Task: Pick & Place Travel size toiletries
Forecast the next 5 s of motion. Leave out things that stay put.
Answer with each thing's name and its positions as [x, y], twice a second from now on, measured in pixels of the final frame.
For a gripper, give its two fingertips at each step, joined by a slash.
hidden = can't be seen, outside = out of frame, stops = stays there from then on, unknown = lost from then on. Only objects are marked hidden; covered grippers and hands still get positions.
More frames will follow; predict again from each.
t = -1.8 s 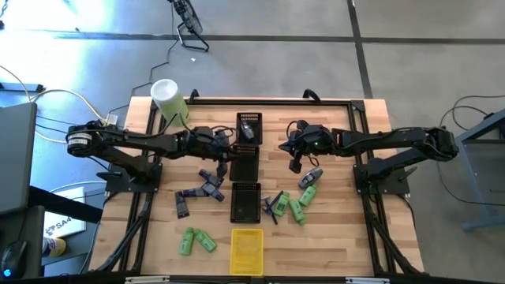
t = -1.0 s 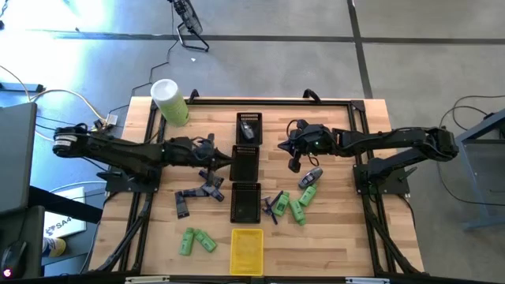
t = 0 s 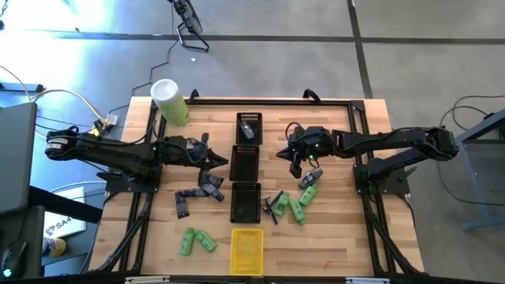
small green bottle: [281, 204] [281, 204] [281, 204] [281, 204] [281, 204] [281, 204] [283, 204] [289, 204] [289, 204] [291, 204] [294, 204]
robot's right gripper: [276, 156]/[276, 156] [277, 167]/[277, 167] [274, 179]/[274, 178] [273, 188]/[274, 174] [274, 196]/[273, 182] [274, 204]/[272, 192] [274, 205]/[272, 194] [278, 203]/[276, 193] [278, 203]/[277, 194] [280, 201]/[279, 198] [283, 200]/[283, 199]

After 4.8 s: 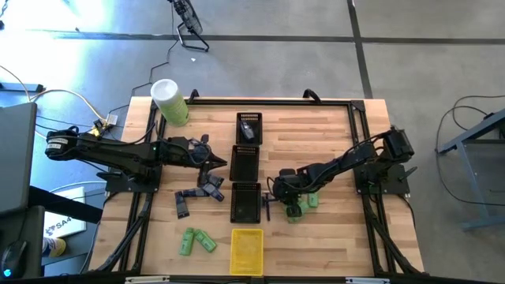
dark blue disposable razor: [272, 200] [273, 194] [268, 178] [264, 162] [260, 150] [260, 146] [260, 146] [259, 146] [256, 148] [253, 148] [249, 148]
robot's left gripper: [227, 163]/[227, 164] [227, 163]/[227, 165] [227, 163]/[227, 165] [227, 163]/[227, 165] [227, 163]/[227, 164] [228, 161]/[228, 162] [232, 156]/[232, 163] [236, 149]/[236, 164] [241, 148]/[242, 162] [248, 145]/[248, 158] [248, 144]/[247, 157]
robot's right gripper: [281, 201]/[281, 200] [283, 194]/[283, 193] [284, 182]/[284, 180] [274, 162]/[274, 161] [266, 152]/[266, 150] [266, 149]/[266, 148] [266, 149]/[266, 147] [265, 149]/[265, 147] [262, 152]/[262, 150] [261, 152]/[262, 151] [254, 152]/[255, 150]

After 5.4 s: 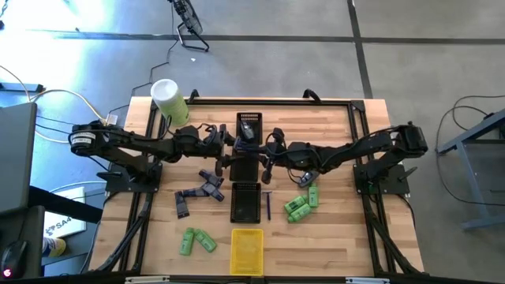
dark blue disposable razor: [246, 148] [245, 148] [244, 148] [244, 148] [244, 148] [244, 149] [243, 150] [243, 151] [241, 156] [240, 167] [239, 183]
robot's left gripper: [248, 145]/[247, 158] [248, 145]/[247, 158] [248, 145]/[247, 157] [248, 148]/[247, 154] [248, 149]/[247, 152] [247, 150]/[247, 152] [247, 150]/[247, 152] [247, 151]/[247, 153] [247, 156]/[247, 158] [247, 170]/[246, 172] [245, 185]/[245, 187]
robot's right gripper: [248, 152]/[249, 151] [245, 153]/[246, 152] [245, 153]/[246, 151] [245, 153]/[246, 151] [245, 153]/[246, 152] [245, 153]/[246, 151] [244, 157]/[248, 146] [252, 154]/[260, 139] [260, 149]/[268, 137] [263, 149]/[268, 141] [269, 148]/[271, 147]

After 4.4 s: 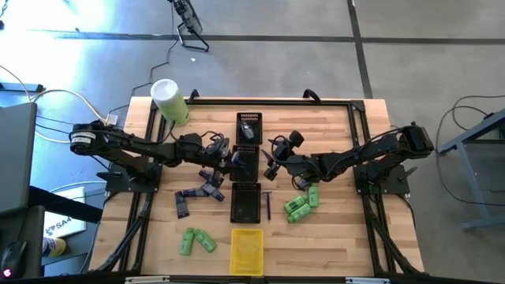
dark blue disposable razor: [241, 164] [239, 180] [238, 198] [234, 217] [236, 230] [239, 238] [241, 241] [248, 254] stops
robot's left gripper: [247, 167]/[246, 169] [246, 182]/[245, 184] [244, 202]/[243, 204] [239, 221]/[238, 223] [242, 234]/[242, 236] [244, 242]/[243, 245] [245, 239]/[242, 248] [245, 239]/[242, 248] [252, 227]/[250, 237] [247, 210]/[247, 219] [237, 205]/[237, 210]
robot's right gripper: [262, 149]/[268, 141] [268, 149]/[270, 147] [269, 146]/[269, 146] [269, 147]/[269, 147] [269, 147]/[269, 147] [268, 149]/[268, 149] [268, 149]/[268, 149] [268, 149]/[268, 149] [270, 157]/[270, 157] [272, 160]/[272, 159] [273, 160]/[273, 160]

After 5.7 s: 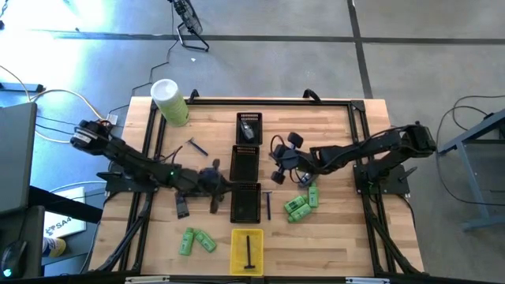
robot's left gripper: [241, 187]/[241, 187] [245, 156]/[245, 156] [245, 162]/[245, 162] [246, 164]/[246, 164] [241, 163]/[241, 163] [242, 161]/[242, 162] [239, 163]/[239, 163] [237, 165]/[237, 165] [223, 168]/[223, 168] [217, 170]/[217, 170] [203, 168]/[203, 168]
robot's right gripper: [270, 154]/[270, 154] [269, 150]/[269, 150] [263, 142]/[263, 142] [269, 145]/[269, 145] [282, 143]/[282, 143] [270, 143]/[270, 143] [267, 150]/[267, 150] [267, 150]/[268, 150] [268, 151]/[268, 151] [271, 140]/[271, 140] [273, 141]/[273, 141]

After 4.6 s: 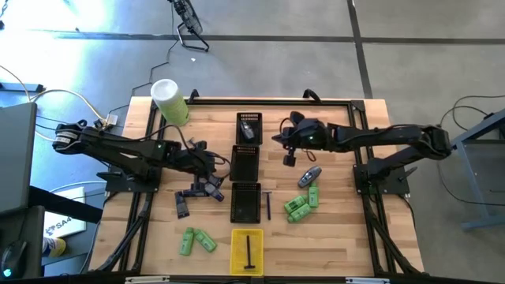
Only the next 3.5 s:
robot's left gripper: [215, 171]/[215, 171] [204, 167]/[204, 167] [203, 163]/[203, 169] [203, 159]/[204, 175] [203, 159]/[204, 176] [204, 164]/[202, 180] [204, 163]/[203, 178] [207, 166]/[206, 182]

